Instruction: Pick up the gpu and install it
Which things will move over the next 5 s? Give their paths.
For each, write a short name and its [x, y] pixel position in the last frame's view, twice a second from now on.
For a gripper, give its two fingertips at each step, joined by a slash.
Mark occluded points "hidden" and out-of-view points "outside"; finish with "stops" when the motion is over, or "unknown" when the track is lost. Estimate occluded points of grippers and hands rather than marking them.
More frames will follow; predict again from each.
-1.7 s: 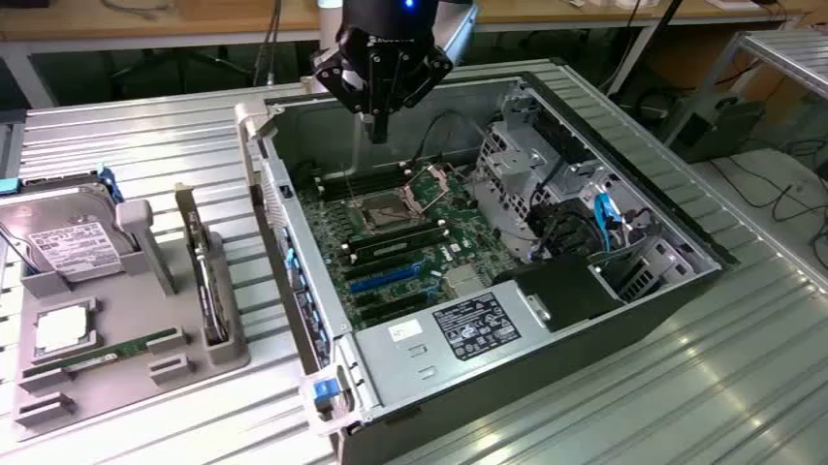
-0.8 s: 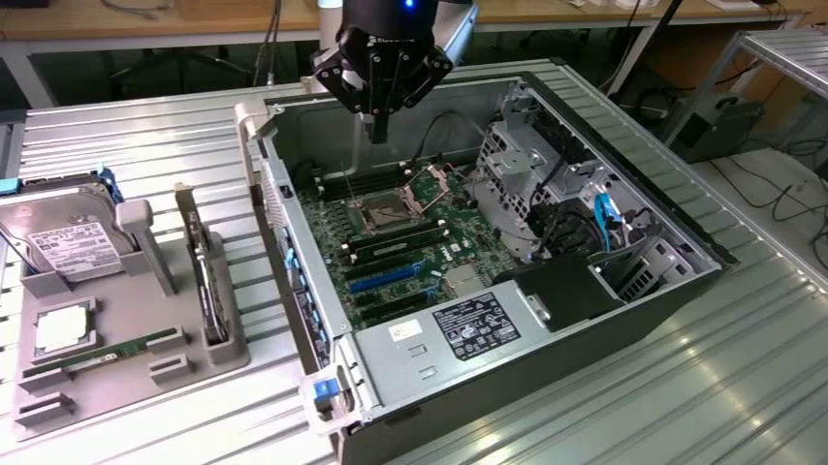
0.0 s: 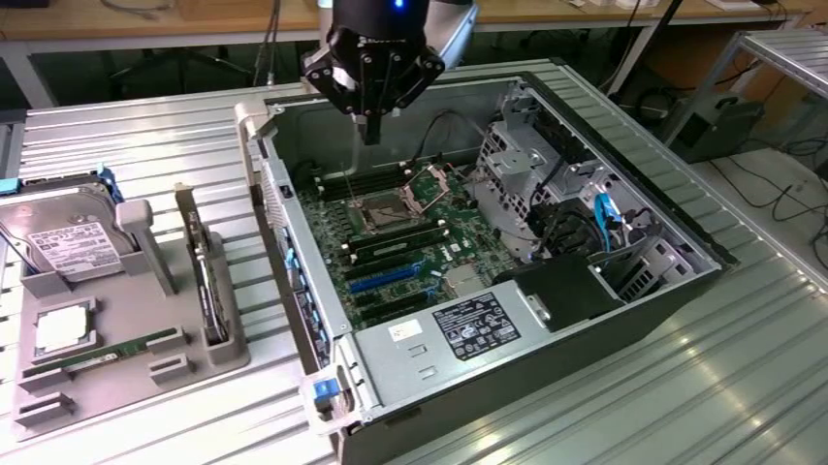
gripper: [370, 141]/[370, 141] [336, 148]/[335, 149] [313, 155]/[313, 155] [289, 165]/[289, 165] [267, 177]/[267, 177] [245, 188]/[245, 188] [211, 205]/[211, 205] [190, 216]/[189, 216] stops

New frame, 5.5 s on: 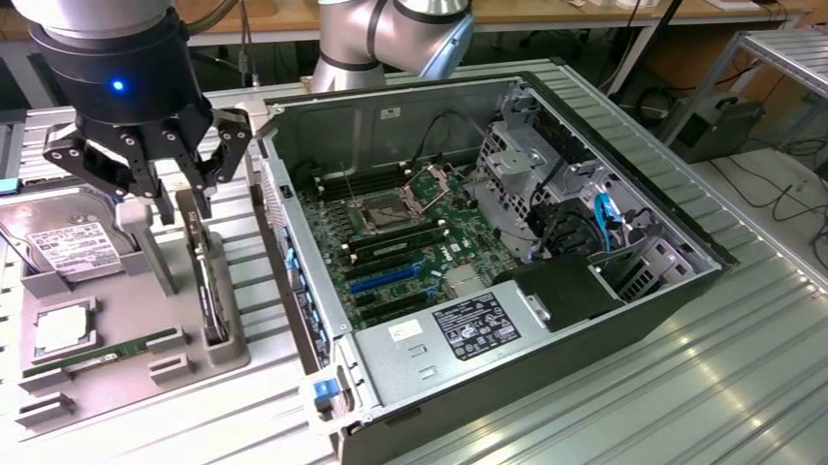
gripper: [201, 215]/[178, 219] [206, 220]/[175, 226] [203, 235]/[173, 240] [204, 245]/[174, 250] [206, 251]/[177, 257] [208, 257]/[179, 262] [211, 264]/[182, 270] [216, 268]/[188, 275] [217, 273]/[191, 279] [219, 277]/[193, 284] [219, 280]/[193, 287]

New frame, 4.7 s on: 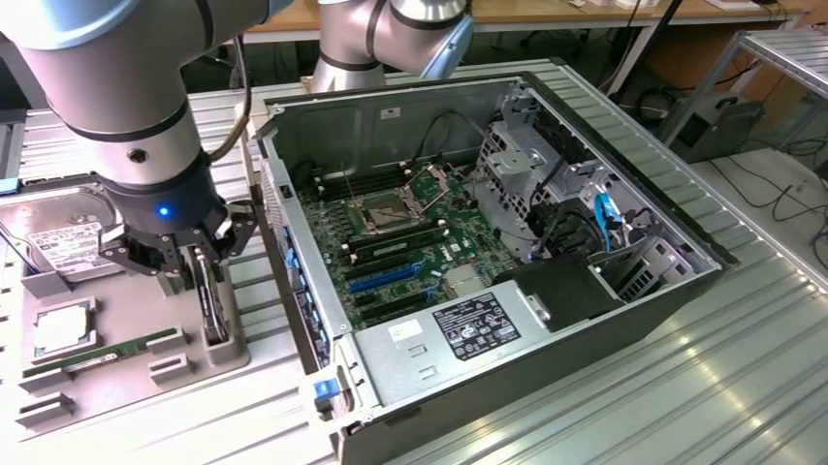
graphics card with black fan: [206, 282] [206, 282] [206, 282] [206, 282] [206, 282] [206, 282] [206, 282] [204, 278] [201, 271] [197, 263] [194, 255]
gripper: [219, 279]/[193, 285] [219, 280]/[193, 287] [218, 280]/[192, 287] [218, 281]/[192, 287] [213, 283]/[197, 287] [213, 283]/[197, 287] [213, 282]/[197, 287] [213, 281]/[197, 286] [210, 275]/[194, 279] [205, 261]/[188, 266] [200, 244]/[182, 249]

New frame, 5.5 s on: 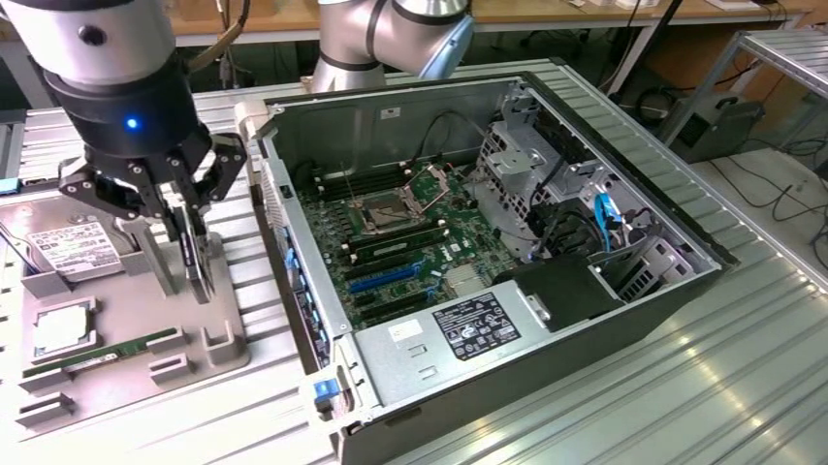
graphics card with black fan: [190, 247] [194, 232] [204, 215] [231, 192] [264, 180] [295, 173] [327, 169] [358, 165] [384, 163] [404, 163] [420, 165]
gripper: [199, 231]/[180, 235] [201, 216]/[181, 220] [209, 201]/[188, 205] [235, 175]/[213, 179] [271, 157]/[250, 162] [299, 153]/[279, 157] [334, 148]/[315, 152] [359, 151]/[341, 155] [382, 155]/[366, 158] [407, 158]/[391, 162] [426, 161]/[411, 165]

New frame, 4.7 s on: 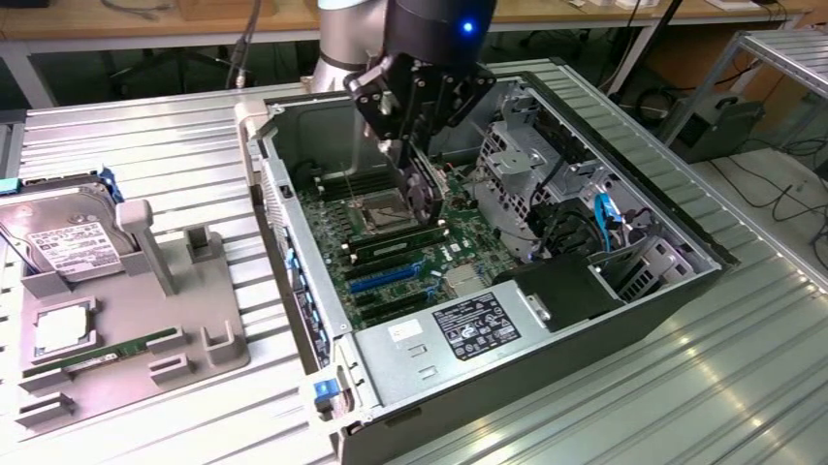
graphics card with black fan: [411, 163] [425, 166] [434, 168] stops
gripper: [414, 160]/[399, 163] [433, 162]/[418, 166] [450, 163]/[436, 166] [450, 163]/[436, 166] [450, 163]/[436, 166] [450, 163]/[436, 166] [449, 163]/[436, 167] stops

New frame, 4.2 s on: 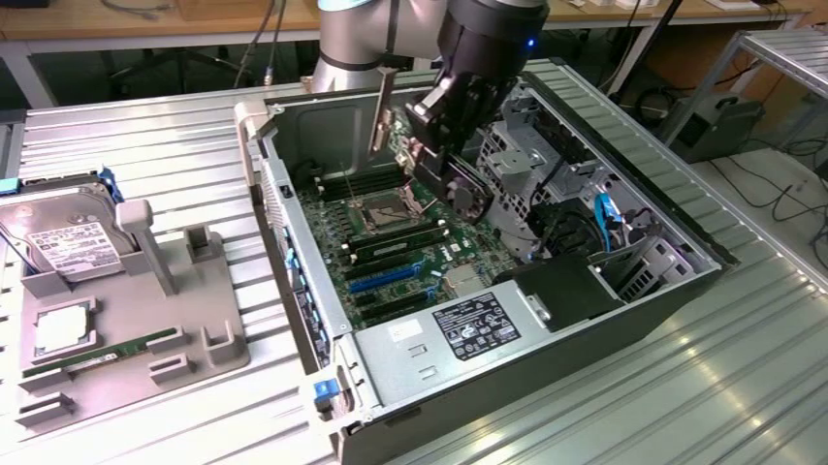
graphics card with black fan: [433, 171] [433, 171] [432, 172] [431, 172] [430, 173] [430, 174] [429, 176] [428, 179] [428, 183] [427, 188] [425, 194]
gripper: [446, 164]/[435, 170] [445, 165]/[436, 172] [445, 166]/[437, 174] [445, 167]/[438, 175] [445, 168]/[439, 177] [444, 169]/[440, 179] [444, 171]/[442, 181] [443, 172]/[442, 183] [440, 176]/[442, 187] [438, 180]/[442, 191] [437, 184]/[441, 195]

